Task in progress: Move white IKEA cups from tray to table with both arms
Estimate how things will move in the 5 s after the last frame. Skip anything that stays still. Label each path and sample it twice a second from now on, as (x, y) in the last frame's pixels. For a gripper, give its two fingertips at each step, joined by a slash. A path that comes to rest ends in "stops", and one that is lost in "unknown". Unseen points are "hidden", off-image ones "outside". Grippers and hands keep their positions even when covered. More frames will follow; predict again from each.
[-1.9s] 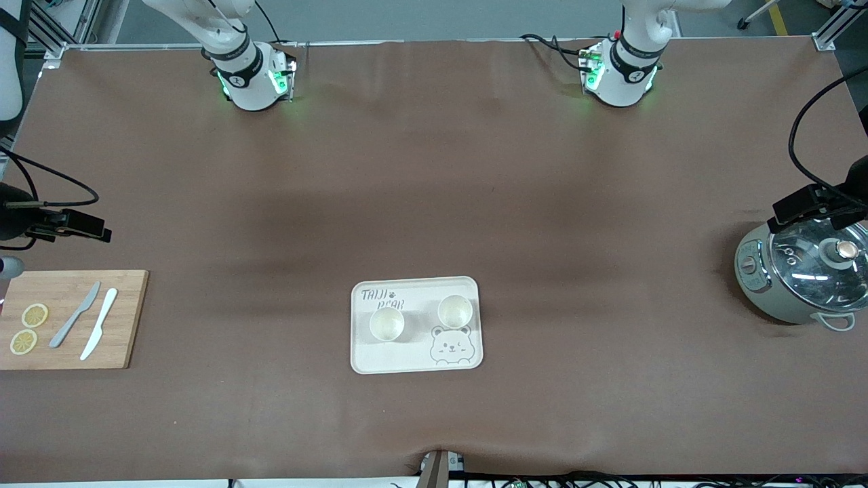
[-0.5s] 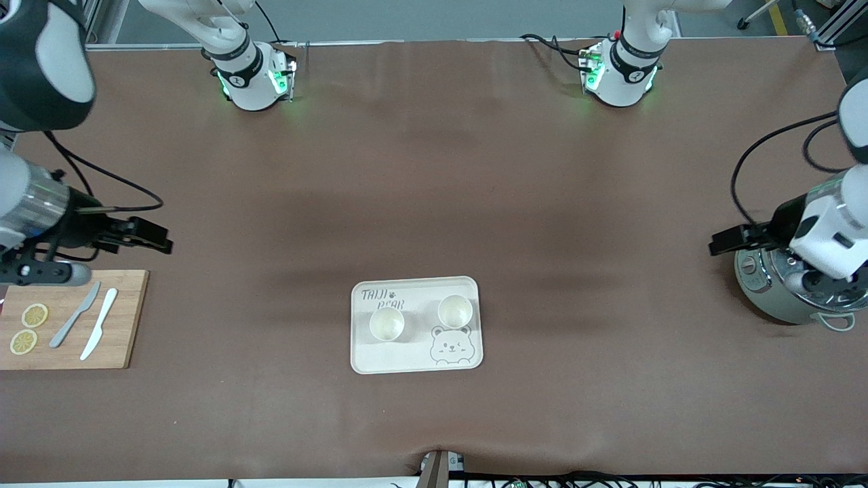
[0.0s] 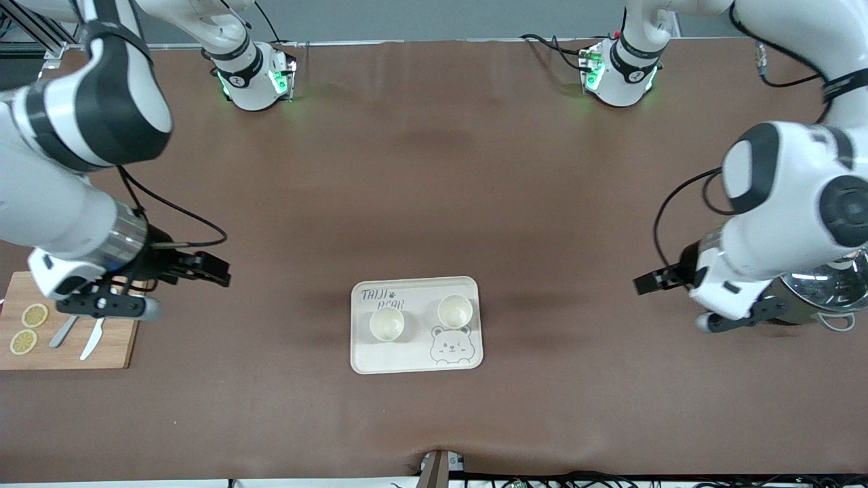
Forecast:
white cup: (387, 324) (387, 324) (387, 324) (387, 324) (387, 324) (387, 324) (387, 324) (387, 324) (385, 324) (382, 325) (333, 324)
white cup: (454, 310) (454, 310) (454, 310) (454, 310) (454, 310) (460, 313) (472, 319) (484, 325) (515, 333) (556, 343) (598, 347)
robot's left gripper: (640, 289)/(683, 277) (561, 315)/(598, 297) (500, 317)/(535, 299) (466, 318)/(499, 301) (456, 314)/(488, 298) (459, 311)/(479, 300) (470, 310)/(471, 309) (488, 319)/(489, 318) (520, 329)/(521, 329) (565, 338)/(566, 338) (611, 345)/(612, 344)
robot's right gripper: (179, 279)/(226, 281) (261, 300)/(306, 302) (311, 321)/(353, 321) (331, 324)/(370, 323) (349, 321)/(387, 319) (353, 325)/(391, 324) (357, 327)/(393, 325) (368, 328)/(385, 327) (376, 328)/(377, 328) (374, 331)/(376, 331) (325, 328)/(327, 328)

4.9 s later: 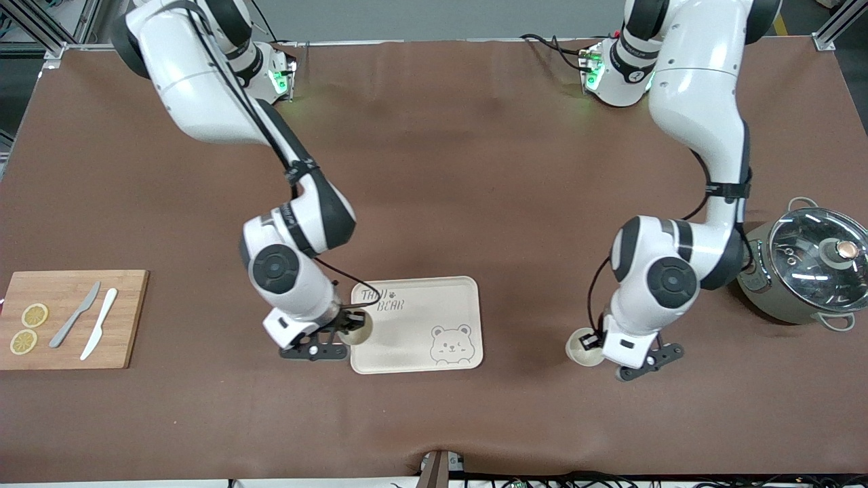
white cup: (354, 327) (273, 316) (198, 320) (181, 329) (199, 338) (211, 342) stops
white cup: (586, 347) (631, 348) (643, 345) (647, 340) stops
robot's left gripper: (597, 343)/(599, 343) (644, 346)/(645, 345) (661, 341)/(662, 341) (658, 337)/(660, 336) (651, 342)/(671, 334) (657, 350)/(693, 337) (685, 331)/(727, 322) (709, 303)/(757, 298) (734, 261)/(786, 257) (773, 242)/(827, 236) (775, 237)/(828, 233)
robot's right gripper: (344, 329)/(345, 329) (255, 319)/(256, 319) (167, 325)/(168, 325) (167, 341)/(168, 340) (188, 347)/(190, 346) (202, 351)/(203, 350) (206, 353)/(210, 351) (184, 360)/(215, 347) (145, 337)/(185, 322) (105, 283)/(154, 275) (95, 267)/(145, 262)

